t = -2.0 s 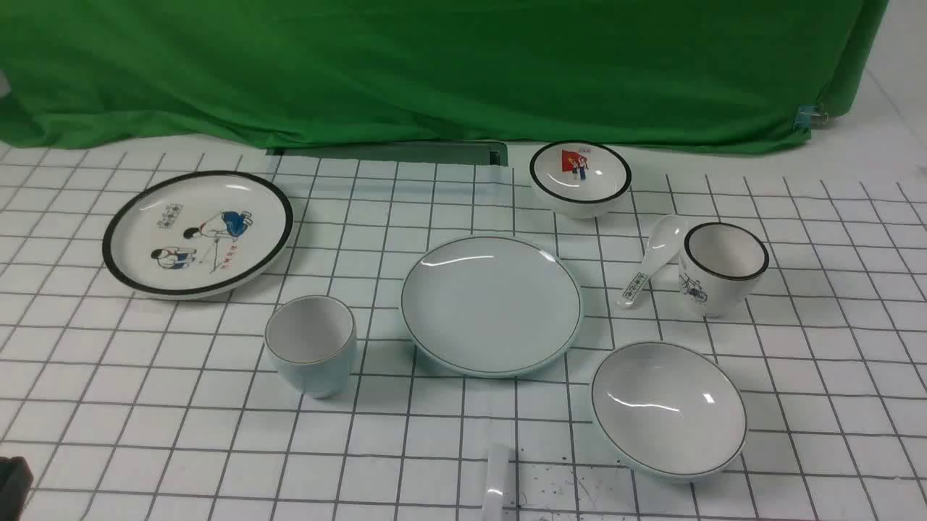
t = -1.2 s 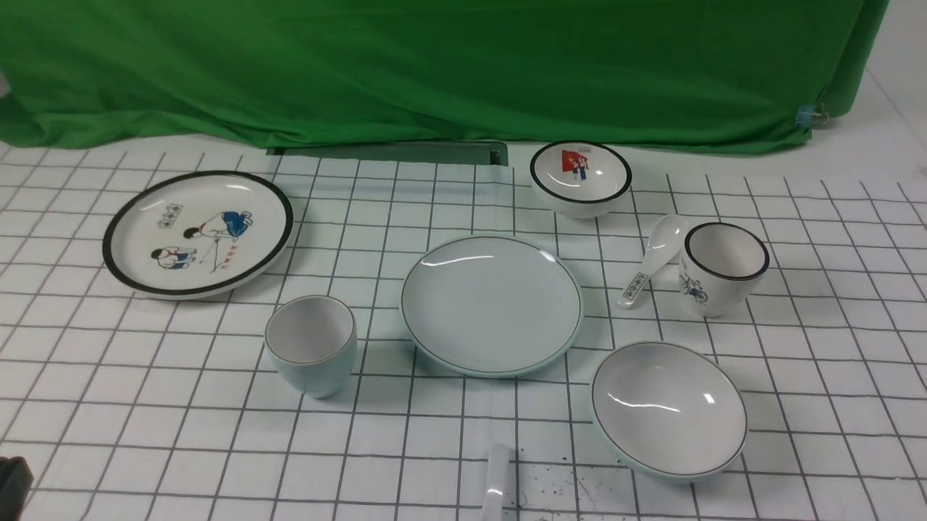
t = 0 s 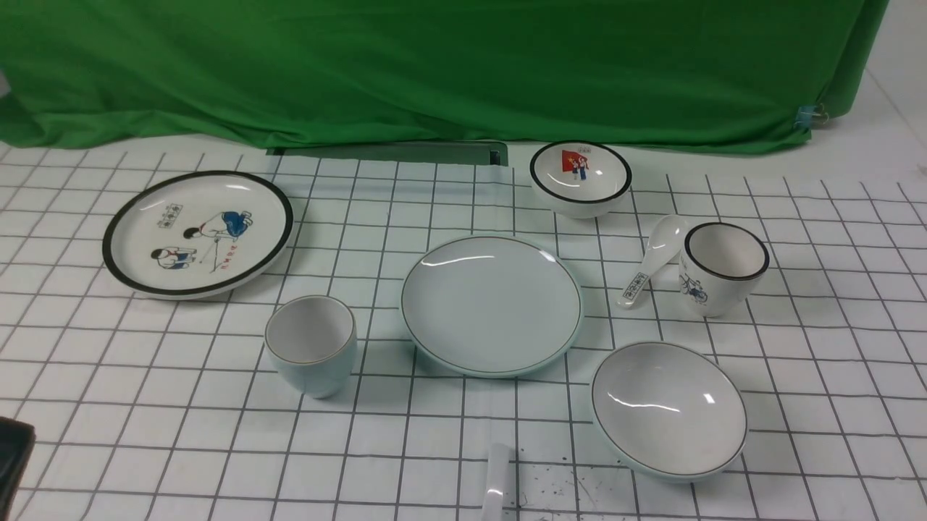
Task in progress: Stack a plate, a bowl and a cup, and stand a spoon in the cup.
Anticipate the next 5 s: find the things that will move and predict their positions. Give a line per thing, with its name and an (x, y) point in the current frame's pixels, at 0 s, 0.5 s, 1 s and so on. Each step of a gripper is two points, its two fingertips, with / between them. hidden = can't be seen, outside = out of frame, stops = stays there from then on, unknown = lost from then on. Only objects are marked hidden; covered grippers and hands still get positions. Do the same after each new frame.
pale blue bowl: (669, 411) (669, 411) (669, 411) (669, 411) (669, 411) (663, 410) (568, 289) (507, 252) (492, 274) stops
robot's left gripper: (14, 433)/(14, 432) outside (44, 325)/(45, 325) (200, 392)/(201, 393) (239, 338)/(245, 341) (242, 316)/(250, 321) (211, 280)/(221, 286) (166, 271)/(179, 276) (165, 268)/(188, 276) (155, 268)/(210, 285) (169, 271)/(226, 279)
robot's right gripper: outside outside outside (787, 370)/(801, 361) (709, 396)/(748, 382) (706, 392)/(716, 388) (633, 236)/(640, 234) (545, 239)/(551, 238) (532, 257)/(543, 256) (574, 211)/(604, 200) (717, 160)/(753, 139)

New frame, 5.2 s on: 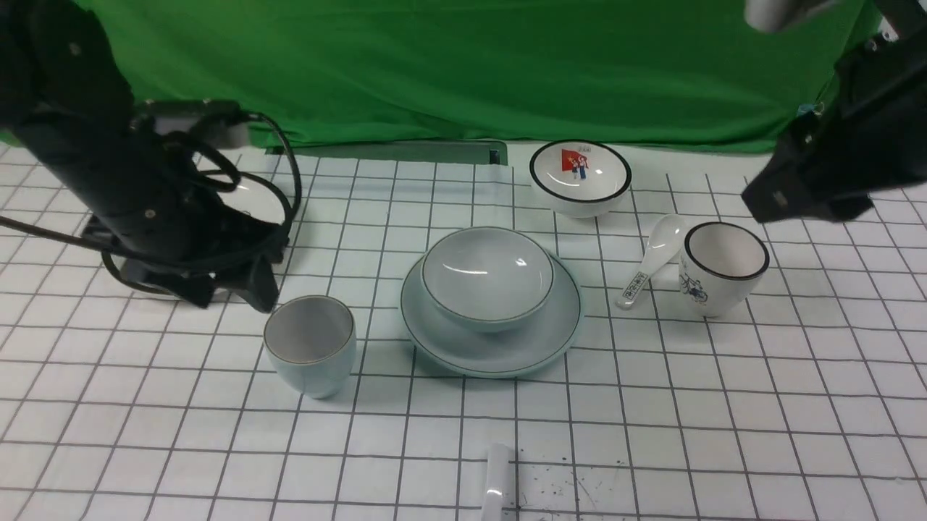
pale blue cup: (310, 346) (309, 346) (407, 232) (471, 246) (485, 260) stops
plain pale ceramic spoon: (494, 504) (494, 504) (494, 504) (494, 504) (494, 504) (494, 504) (494, 504) (477, 507) (454, 475) (476, 333) (500, 211)
robot's left gripper: (216, 293)/(268, 299) (270, 345)/(291, 349) (354, 203)/(357, 204) (454, 242)/(456, 243) (442, 240)/(478, 252) (460, 202)/(525, 242) (450, 439)/(512, 472) (460, 465)/(516, 492) (479, 480)/(482, 482) (545, 216)/(548, 217) (520, 106)/(522, 106)
robot's right gripper: (751, 203)/(788, 179) (753, 271)/(788, 246) (760, 267)/(796, 242) (802, 270)/(839, 242) (810, 272)/(848, 243) outside outside outside outside outside outside

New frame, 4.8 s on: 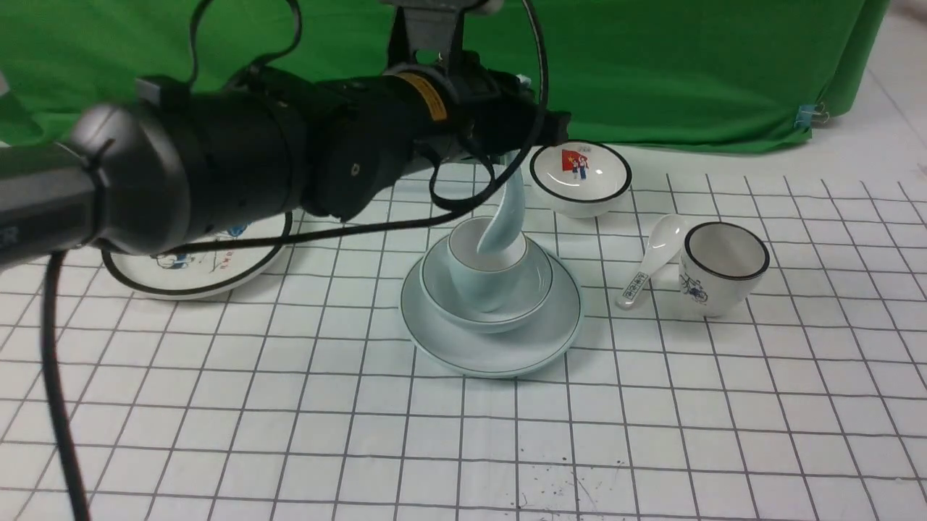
plain pale ceramic spoon: (505, 205) (491, 220) (500, 227) (511, 230) stops
robot's left gripper: (523, 103)/(525, 104) (498, 134)/(502, 135) (452, 127)/(500, 140) (171, 147)/(174, 149) (18, 352)/(18, 352) outside stops

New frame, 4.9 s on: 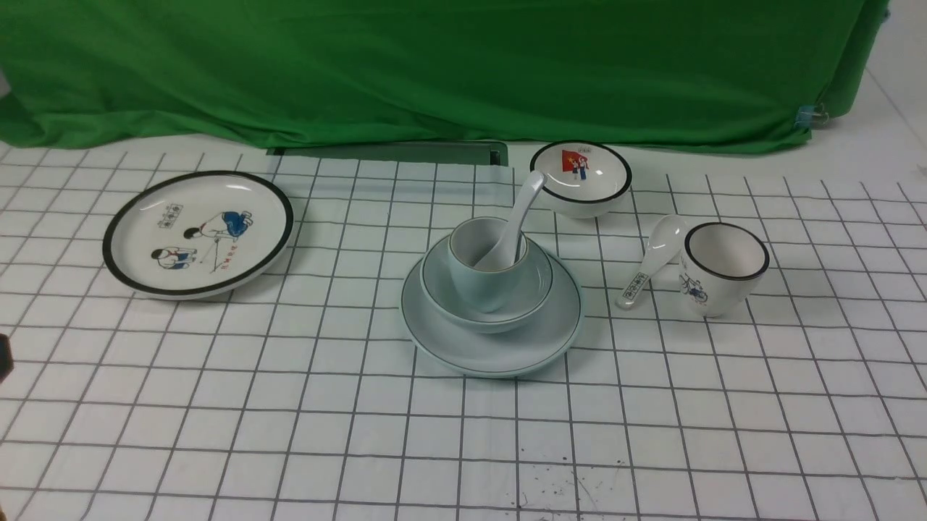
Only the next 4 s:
robot's left gripper: outside outside (19, 387)/(20, 387) (4, 474)/(5, 474) stops

